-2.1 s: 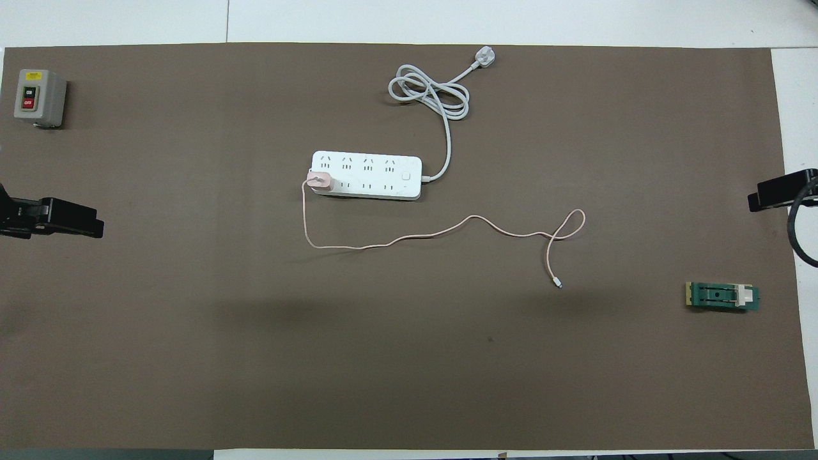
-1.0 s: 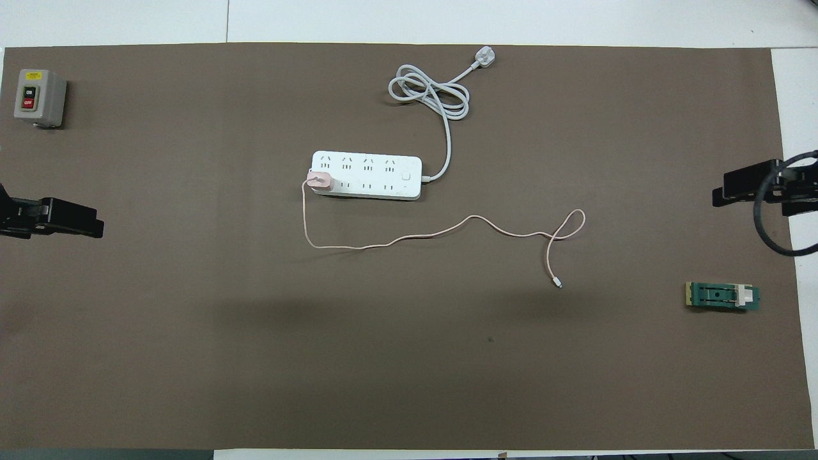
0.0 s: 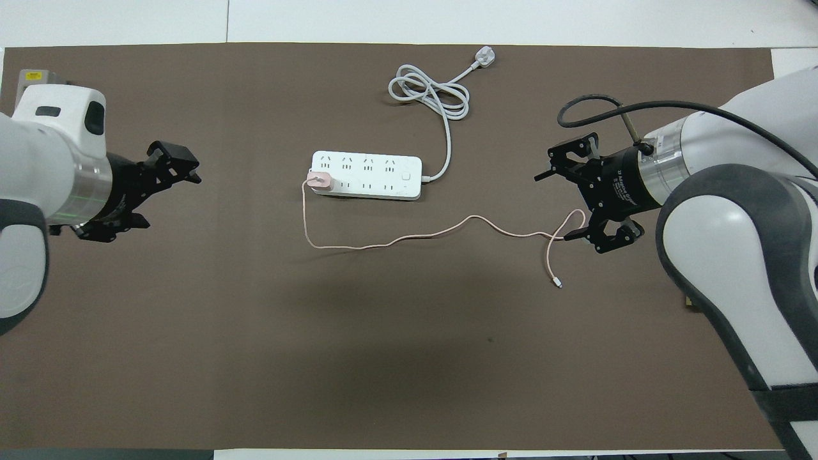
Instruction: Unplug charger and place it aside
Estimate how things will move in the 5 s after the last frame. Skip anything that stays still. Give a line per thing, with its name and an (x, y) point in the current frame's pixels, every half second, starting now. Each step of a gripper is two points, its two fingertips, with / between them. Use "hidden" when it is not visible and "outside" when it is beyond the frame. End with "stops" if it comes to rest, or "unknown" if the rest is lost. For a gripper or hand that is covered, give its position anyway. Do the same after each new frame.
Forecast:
robot's left gripper: (192, 176)/(145, 218) (254, 138)/(241, 190) (300, 131)/(296, 178) (303, 130)/(301, 177) (290, 129)/(288, 175) (298, 146)/(295, 191) (312, 156)/(310, 200) (314, 152)/(312, 196) (315, 154)/(313, 197) (321, 162)/(319, 202) (321, 167)/(319, 197)
robot's right gripper: (566, 232)/(539, 179) (531, 230)/(522, 176) (469, 229)/(464, 181) (436, 205)/(430, 158) (414, 201)/(408, 155) (404, 192)/(399, 147) (398, 196)/(395, 152) stops

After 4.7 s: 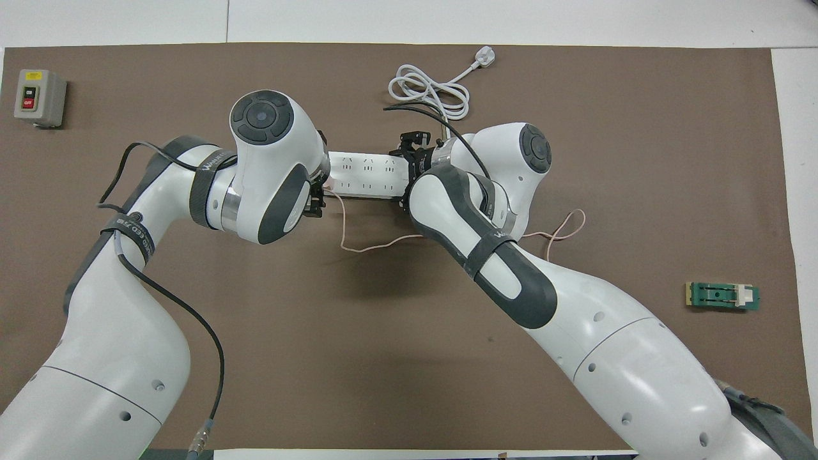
pink charger with cable: (320, 181) (320, 181) (320, 181) (320, 181) (300, 174) (276, 167) (223, 157) (150, 173) (130, 181) (123, 191) (127, 216)
robot's left gripper: (321, 162)/(319, 201) (321, 170)/(320, 194) (321, 174)/(320, 188) (321, 174)/(320, 188) (300, 166)/(299, 182) (274, 160)/(271, 177) (236, 155)/(225, 168) (155, 169)/(139, 174) (118, 185)/(102, 185) (137, 196)/(121, 196) (137, 209)/(121, 210)
robot's right gripper: (394, 197)/(392, 155) (394, 197)/(392, 155) (394, 197)/(392, 155) (394, 197)/(392, 155) (394, 197)/(392, 155) (394, 197)/(392, 155) (396, 198)/(391, 155) (423, 184)/(412, 140) (497, 151)/(482, 106) (583, 159)/(543, 122) (682, 170)/(622, 152)

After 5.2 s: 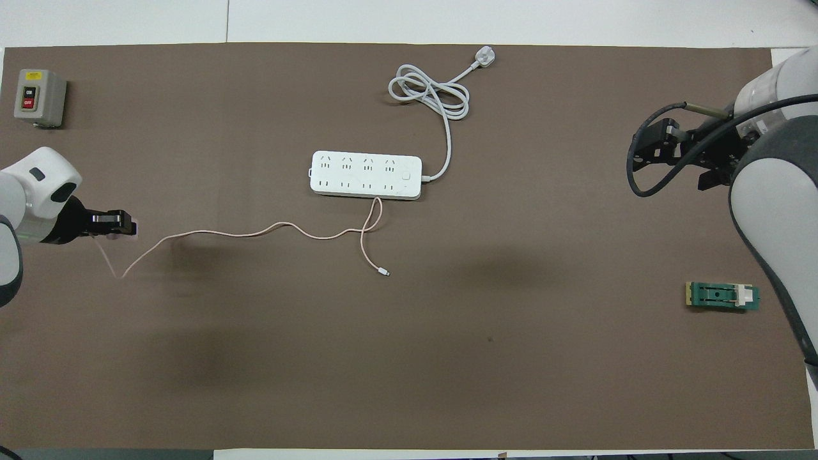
pink charger with cable: (124, 227) (141, 272) (148, 270) (152, 268) (153, 270) (139, 272) stops
robot's left gripper: (130, 224)/(114, 225) (146, 273)/(132, 272) (156, 268)/(143, 268) (158, 267)/(146, 267) (163, 266)/(136, 266) (148, 251)/(109, 253) (106, 226)/(60, 229) (76, 218)/(20, 228) (45, 222)/outside (49, 218)/outside (65, 223)/outside
robot's right gripper: (697, 179)/(635, 162) (702, 181)/(639, 166) (735, 190)/(669, 179) (816, 183)/(750, 177) (815, 175)/(748, 171) (816, 176)/(749, 169) (805, 177)/(734, 177) (796, 177)/(725, 178) outside/(749, 178) stops

